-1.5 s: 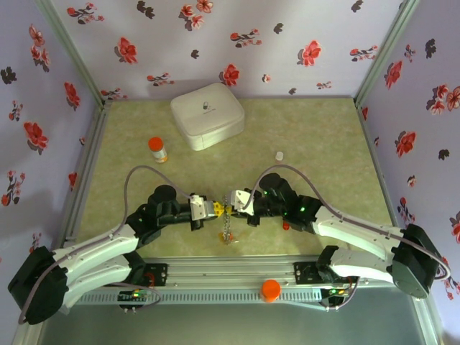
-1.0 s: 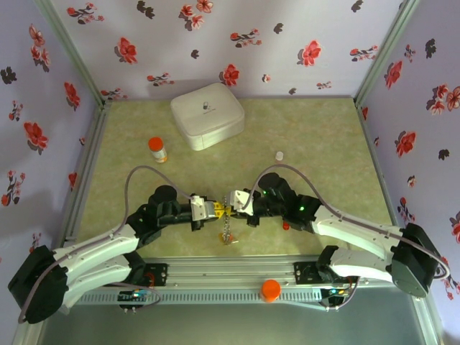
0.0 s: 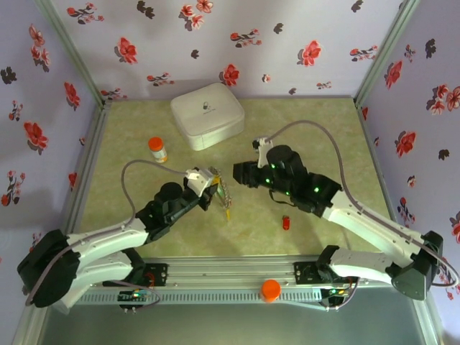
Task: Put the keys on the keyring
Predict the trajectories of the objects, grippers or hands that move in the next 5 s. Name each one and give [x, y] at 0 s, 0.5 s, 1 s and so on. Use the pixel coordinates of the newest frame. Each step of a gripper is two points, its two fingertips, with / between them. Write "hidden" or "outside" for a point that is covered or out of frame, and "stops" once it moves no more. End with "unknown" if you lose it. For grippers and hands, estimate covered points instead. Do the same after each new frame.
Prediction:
large metal keyring: [221, 186] [227, 185] [233, 185] [238, 184] [239, 189] [230, 198] [225, 200] [222, 203] [224, 202] [223, 205] [222, 206]
key with green tag: [219, 190] hidden hidden hidden hidden [224, 226] [229, 229] [221, 235] [231, 232] [230, 236] [226, 236]
key with yellow tag: [228, 213] [235, 211] [243, 210] [248, 208] [240, 203] [223, 204] [220, 211] [218, 211] [221, 211] [221, 213] [218, 215]
key with red tag: [229, 202] [237, 202] [244, 202] [251, 202] [245, 203] [226, 212] [226, 218] [221, 221] [226, 220] [225, 223] [221, 224]
robot's left gripper: [219, 178]/[219, 178] [233, 178]/[233, 178] [237, 174]/[237, 174] [237, 175]/[238, 175] [212, 166]/[225, 178] [211, 174]/[217, 187] [221, 189]/[223, 196] [222, 194]/[223, 200] [220, 194]/[221, 200] [221, 197]/[222, 199] [221, 201]/[221, 201]
robot's right gripper: [234, 167]/[242, 166] [231, 166]/[240, 169] [235, 171]/[241, 173] [238, 171]/[238, 171] [238, 170]/[238, 170] [231, 181]/[231, 181] [225, 192]/[225, 192] [223, 196]/[223, 196] [224, 195]/[224, 194] [222, 198]/[222, 198] [235, 201]/[239, 189]

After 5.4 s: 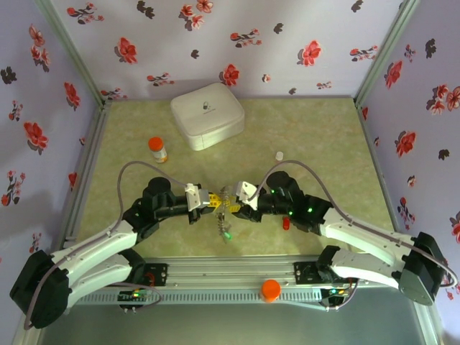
large metal keyring: [224, 206] [224, 209] [224, 210] [224, 211] [224, 210] [224, 206] [220, 198] [215, 190] [214, 188] [213, 184] [211, 179]
key with green tag: [227, 235] [231, 238] [229, 239] [230, 241] [233, 238] [234, 231] [228, 221] [223, 208] [223, 205] [223, 201] [222, 197]
key with yellow tag: [219, 214] [224, 216] [224, 218] [223, 218] [224, 216] [225, 212] [223, 207] [220, 199] [217, 194] [216, 190] [215, 186]
key with red tag: [222, 225] [229, 227] [227, 228] [228, 229] [230, 227] [231, 222] [228, 213] [225, 202] [223, 197] [223, 193] [223, 189]
robot's left gripper: [222, 201]/[222, 202] [222, 201]/[222, 202] [221, 200]/[222, 204] [222, 203]/[222, 205] [223, 204]/[223, 204] [222, 198]/[222, 199] [217, 191]/[217, 191] [211, 181]/[211, 181] [207, 175]/[207, 175] [202, 166]/[202, 166] [203, 166]/[203, 166]
robot's right gripper: [229, 207]/[231, 198] [226, 203]/[227, 199] [226, 204]/[226, 203] [224, 205]/[224, 205] [236, 213]/[238, 202] [236, 209]/[238, 199] [238, 199]/[244, 188] [233, 196]/[241, 192] [230, 195]/[235, 193] [231, 188]/[238, 187] [229, 185]/[235, 184]

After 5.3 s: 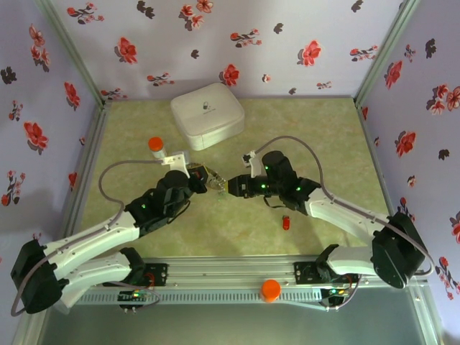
large metal keyring: [210, 177] [209, 177] [208, 177] [208, 177] [209, 178] [212, 180] [216, 183] [229, 192] [230, 195] [229, 200] [229, 201]
key with yellow tag: [214, 184] [214, 184] [214, 185] [214, 185] [214, 185] [215, 185] [216, 185] [219, 192] [225, 202] [230, 214] [222, 218]
key with red tag: [223, 186] [222, 187] [221, 188] [222, 188] [224, 189] [232, 191] [239, 194] [227, 203] [213, 211] [216, 212] [216, 220]
robot's left gripper: [204, 167]/[205, 167] [206, 168]/[206, 168] [206, 168]/[206, 168] [206, 168]/[206, 168] [206, 168]/[206, 168] [206, 168]/[206, 168] [206, 168]/[208, 168] [193, 164]/[206, 165] [206, 168]/[214, 177] [219, 175]/[223, 186] [226, 186]/[227, 195]
robot's right gripper: [226, 186]/[230, 185] [221, 183]/[226, 183] [221, 180]/[223, 180] [221, 183]/[223, 183] [221, 186]/[223, 186] [223, 184]/[225, 184] [226, 183]/[226, 183] [237, 182]/[237, 181] [242, 187]/[242, 186] [237, 192]/[237, 192] [234, 191]/[234, 191]

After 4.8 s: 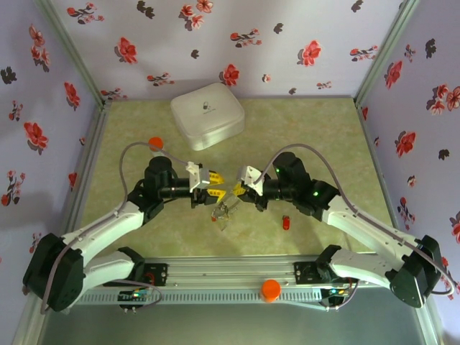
key with green tag: hidden hidden [236, 185] [234, 185] [230, 186] [228, 186] [228, 187] [229, 189] stops
key with yellow tag: [224, 222] [220, 215] [219, 219] [218, 215] [220, 213] [223, 214] [226, 216] [229, 219] [233, 222] [232, 220] [228, 217]
key with red tag: [214, 217] [216, 222] [213, 224] [221, 225] [227, 224] [231, 223] [231, 225] [230, 229] [228, 233] [227, 233] [221, 230]
robot's left gripper: [225, 182]/[226, 192] [227, 190]/[227, 196] [227, 194]/[227, 194] [226, 188]/[227, 189] [226, 186]/[226, 187] [225, 187]/[225, 187] [225, 188]/[225, 188] [224, 194]/[224, 194] [224, 195]/[224, 195] [212, 178]/[215, 191] [221, 185]/[221, 197]
robot's right gripper: [234, 192]/[234, 192] [232, 192]/[232, 191] [230, 194]/[230, 194] [238, 198]/[241, 187] [230, 206]/[232, 195] [240, 202]/[243, 192] [236, 193]/[238, 185] [230, 199]/[231, 192] [228, 196]/[228, 195] stops

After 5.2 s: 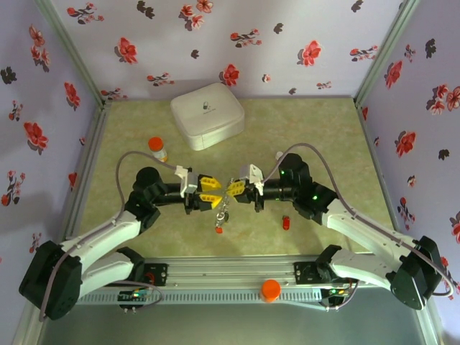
key with yellow tag: [226, 216] [228, 217] [229, 218] [229, 217] [233, 219] [235, 220] [234, 221] [229, 223] [228, 225] [228, 225] [229, 221]
key with red tag: [218, 229] [223, 231] [225, 231] [224, 231] [232, 235] [236, 234] [233, 234] [224, 238] [221, 239] [223, 238] [223, 231]
robot's left gripper: [222, 187]/[222, 198] [223, 190]/[223, 197] [223, 193]/[223, 195] [225, 192]/[225, 193] [226, 197]/[227, 198] [226, 198]/[226, 198] [226, 195]/[227, 201] [222, 192]/[224, 201] [226, 194]/[226, 200] [226, 199]/[226, 200] [225, 194]/[225, 195]
robot's right gripper: [228, 192]/[228, 191] [225, 193]/[225, 192] [225, 195]/[225, 195] [231, 197]/[233, 188] [231, 198]/[232, 192] [230, 199]/[231, 195] [229, 199]/[230, 199] [231, 200]/[231, 200] [230, 202]/[230, 202] [227, 202]/[227, 202] [233, 195]/[238, 184]

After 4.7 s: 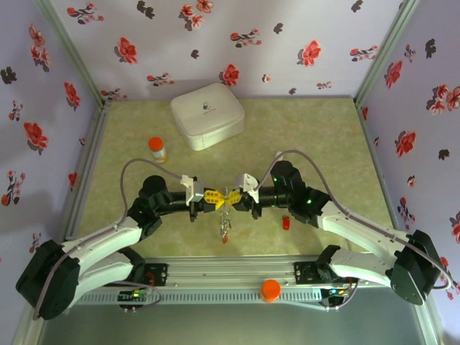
large metal keyring: [226, 208] [224, 198] [229, 196] stops
key with green tag: [226, 195] [226, 187] [224, 184] stops
key with yellow tag: [229, 226] [229, 218] [228, 213] [228, 213] [231, 212] [235, 211] stops
key with red tag: [224, 238] [223, 226] [239, 217] [239, 217] [237, 219] [234, 220] stops
key with red tag: [286, 223] [286, 223] [286, 223] [286, 223] [286, 223] [286, 222] [286, 222] [286, 221] [286, 221] [283, 215] [281, 212]
robot's left gripper: [225, 199]/[225, 200] [224, 188]/[224, 188] [225, 181]/[225, 182] stops
robot's right gripper: [227, 201]/[227, 201] [255, 185]/[265, 180] [281, 214]/[292, 215] [287, 211]/[297, 216] [287, 213]/[294, 220] [286, 214]/[291, 218] [286, 213]/[292, 219] [288, 215]/[291, 218] [288, 213]/[288, 213] [283, 206]/[283, 206] [277, 204]/[279, 204]

